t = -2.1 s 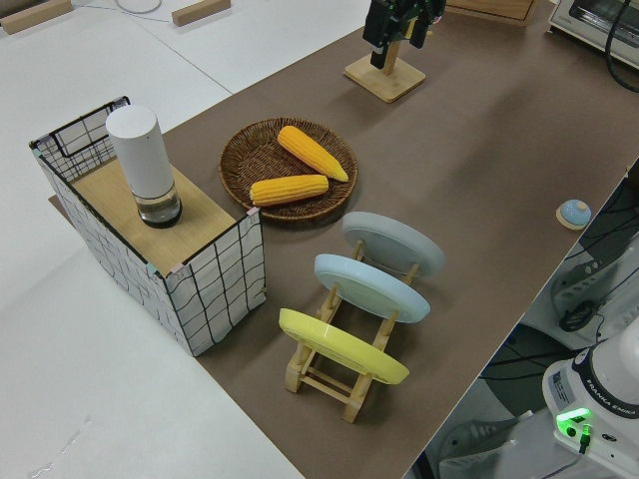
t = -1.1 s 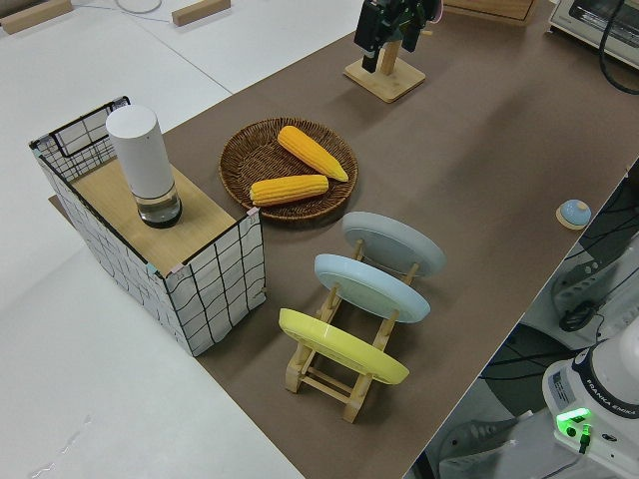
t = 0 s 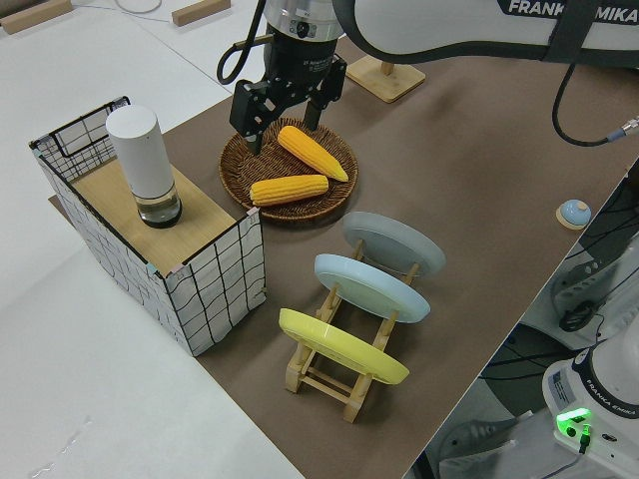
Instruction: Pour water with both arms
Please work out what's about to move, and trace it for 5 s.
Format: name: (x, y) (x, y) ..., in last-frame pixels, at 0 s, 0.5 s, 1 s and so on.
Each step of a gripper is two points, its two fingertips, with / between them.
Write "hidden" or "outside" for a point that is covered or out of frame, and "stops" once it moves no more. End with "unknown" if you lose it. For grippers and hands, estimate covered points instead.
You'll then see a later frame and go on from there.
clear water bottle with white sleeve: (145, 166) (145, 166) (145, 166) (145, 166) (145, 166) (145, 166) (147, 148) (149, 129) (188, 100) (237, 69) (291, 68)
pink mug: hidden hidden (423, 8) (423, 7) (423, 5) (423, 3) hidden hidden hidden (485, 69) (476, 94)
robot's left gripper: (307, 130)/(254, 152) (255, 169)/(195, 194) (192, 169)/(128, 200) (169, 143)/(108, 177) (165, 145)/(107, 178) (160, 153)/(120, 177) (159, 151)/(122, 172) (163, 123)/(128, 146) (183, 61)/(148, 83) (247, 36)/(214, 56) (310, 56)/(283, 77)
robot's right gripper: outside outside/(438, 12) outside outside outside outside outside outside outside (500, 41)/(499, 42) (493, 91)/(491, 92)

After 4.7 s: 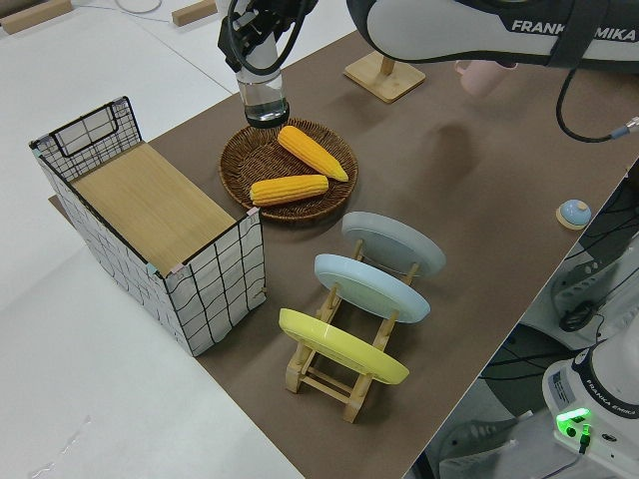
clear water bottle with white sleeve: (253, 59) (310, 73) (350, 84) (362, 88) (375, 93) (392, 96) (415, 99) (453, 106) (474, 118) (487, 134) (493, 141)
pink mug: (485, 69) (472, 107) (461, 132) (456, 136) (450, 141) stops
robot's left gripper: (266, 43)/(235, 63) (333, 62)/(308, 83) (367, 82)/(344, 101) (369, 86)/(346, 106) (377, 89)/(355, 108) (408, 90)/(388, 106) (433, 94)/(413, 108) (461, 98)/(441, 111) (489, 118)/(469, 131) (498, 133)/(478, 144) (498, 140)/(478, 152)
robot's right gripper: (499, 59)/(498, 60) (486, 104)/(485, 105) (471, 134)/(470, 135) (470, 129)/(456, 134) (477, 109)/(454, 116) (506, 52)/(482, 58) outside outside outside stops

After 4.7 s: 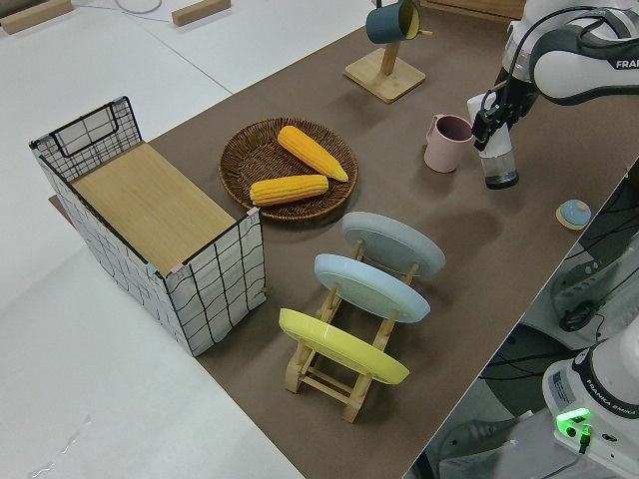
clear water bottle with white sleeve: (493, 142) (493, 141) (493, 141) (494, 141) (494, 142) (494, 140) (494, 139) (491, 136) (440, 104) (389, 73) (319, 82)
robot's left gripper: (499, 136)/(479, 148) (501, 138)/(481, 151) (498, 135)/(478, 147) (499, 138)/(478, 151) (500, 134)/(479, 147) (501, 133)/(480, 145) (501, 133)/(480, 145) (497, 128)/(477, 140) (487, 125)/(467, 135) (416, 89)/(396, 103) (293, 23)/(262, 31)

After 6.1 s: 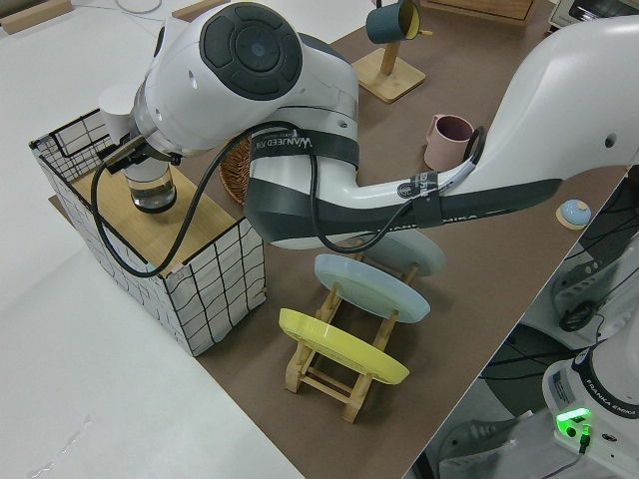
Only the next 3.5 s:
clear water bottle with white sleeve: (139, 149) (137, 163) stops
robot's left gripper: (153, 136)/(116, 158) (150, 157)/(113, 179) (158, 146)/(102, 181) (198, 157)/(142, 192) (246, 159)/(191, 199) (298, 117)/(245, 154) (335, 81)/(285, 112) (363, 66)/(317, 91)

